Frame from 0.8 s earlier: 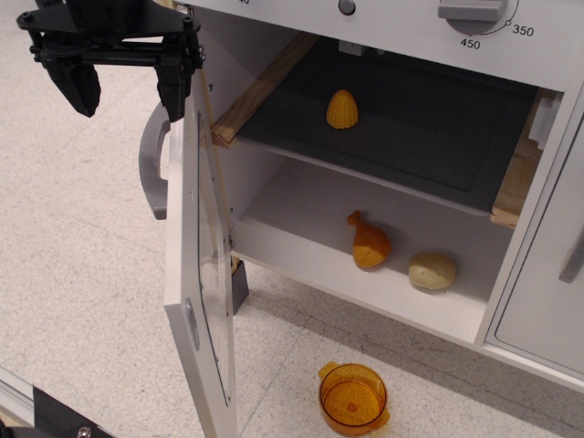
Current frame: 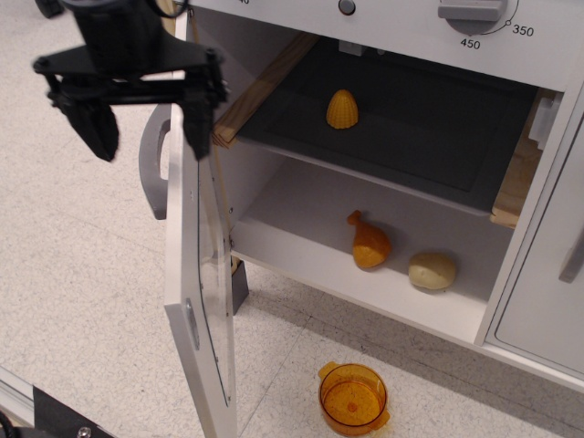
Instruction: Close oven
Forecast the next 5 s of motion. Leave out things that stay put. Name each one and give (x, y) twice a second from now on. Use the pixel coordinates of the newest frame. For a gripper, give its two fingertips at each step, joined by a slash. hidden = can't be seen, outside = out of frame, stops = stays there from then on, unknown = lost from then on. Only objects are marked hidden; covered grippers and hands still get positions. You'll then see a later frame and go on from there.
white oven door with window: (199, 224) (201, 224) (222, 226) (266, 223) (311, 220) (310, 221) (310, 221) (313, 219) (335, 200) (351, 183) (359, 172)
black gripper: (108, 161)/(200, 160) (154, 209)/(247, 206) (200, 226)/(292, 215) (269, 199)/(358, 187) (338, 172)/(423, 158) (259, 153)/(359, 156) (258, 214)/(351, 229) (287, 276)/(370, 296) (352, 246)/(432, 256) (385, 217)/(460, 223) (400, 201)/(469, 203)

